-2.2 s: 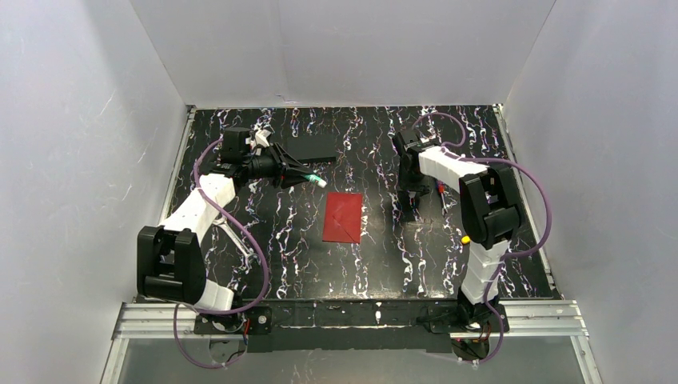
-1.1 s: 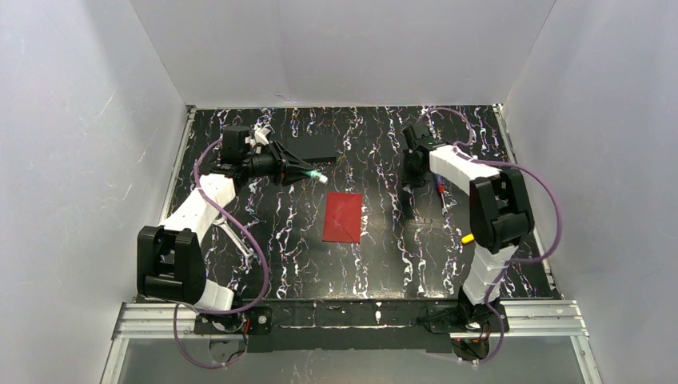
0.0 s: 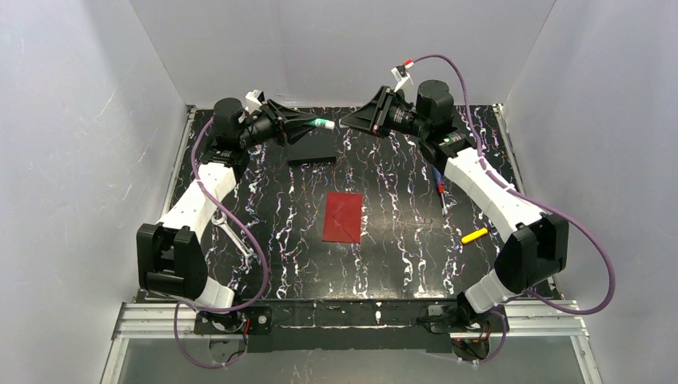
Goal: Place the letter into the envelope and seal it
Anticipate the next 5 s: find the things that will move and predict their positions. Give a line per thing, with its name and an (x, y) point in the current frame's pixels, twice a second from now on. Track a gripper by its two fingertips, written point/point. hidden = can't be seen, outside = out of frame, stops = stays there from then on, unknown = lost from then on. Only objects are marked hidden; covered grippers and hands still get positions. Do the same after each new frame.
green and white glue stick: (321, 123) (325, 123) (325, 120) (325, 119) (324, 118) (322, 118) (321, 122) (320, 135) (324, 148) (330, 163) (332, 175)
robot's left gripper: (316, 121)/(316, 117) (320, 121)/(319, 116) (319, 118)/(318, 113) (319, 117)/(318, 113) (319, 116)/(318, 112) (319, 116)/(318, 112) (320, 122)/(319, 118) (322, 130)/(322, 126) (328, 143)/(328, 139) (330, 160)/(330, 156) (331, 179)/(331, 175)
robot's right gripper: (342, 120)/(345, 122) (341, 121)/(344, 123) (340, 120)/(342, 122) (340, 116)/(342, 118) (338, 118)/(340, 120) (334, 119)/(336, 120) (328, 123)/(331, 125) (324, 137)/(327, 140) (323, 155)/(327, 157) (334, 163)/(339, 165) (337, 153)/(349, 156)

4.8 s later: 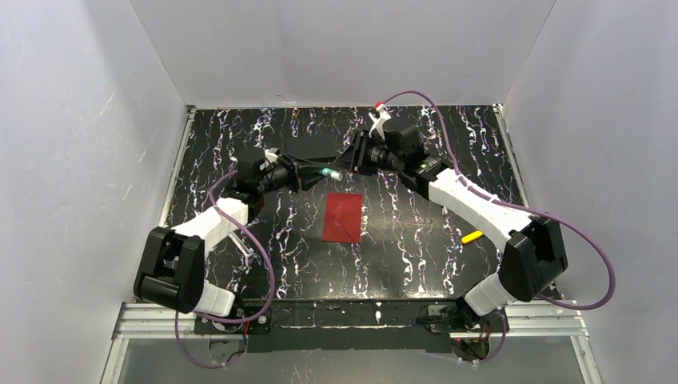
green and white glue stick: (332, 173) (333, 177) (330, 175) (328, 173) (328, 171) (336, 173) (345, 176) (344, 184) stops
robot's left gripper: (329, 171)/(329, 167) (330, 177)/(330, 172) (329, 174)/(328, 170) (328, 173)/(327, 169) (328, 173)/(327, 168) (330, 178)/(333, 151) (325, 178)/(339, 191) (340, 181)/(344, 200) (345, 191)/(346, 201) stops
robot's right gripper: (334, 163)/(341, 165) (331, 159)/(348, 161) (329, 170)/(342, 170) (327, 170)/(336, 170) (328, 174)/(333, 174) (346, 162)/(351, 163) (354, 173)/(359, 175) (351, 185)/(355, 187) (349, 187)/(352, 188) (348, 192)/(352, 193) (348, 181)/(357, 185)

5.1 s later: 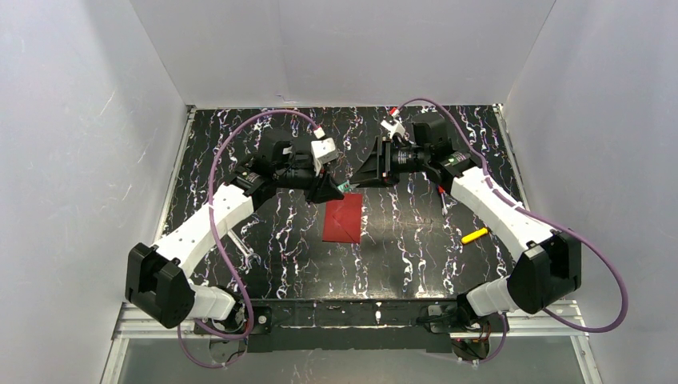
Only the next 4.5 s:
green and white glue stick: (343, 187) (343, 184) (340, 176) (339, 170) (336, 175) (326, 189) (324, 181) stops
robot's left gripper: (343, 193)/(344, 196) (342, 190)/(344, 192) (340, 182)/(342, 184) (339, 179)/(342, 181) (332, 198)/(334, 200) (323, 200)/(326, 201) (323, 184)/(328, 187) (317, 179)/(331, 185) (273, 142)/(304, 146) (208, 193)/(244, 190)
robot's right gripper: (349, 180)/(355, 184) (349, 178)/(352, 181) (345, 170)/(347, 173) (341, 165)/(343, 167) (357, 122)/(368, 133) (370, 149)/(388, 161) (372, 159)/(390, 169) (374, 157)/(394, 165) (390, 155)/(417, 161) (450, 139)/(488, 145)

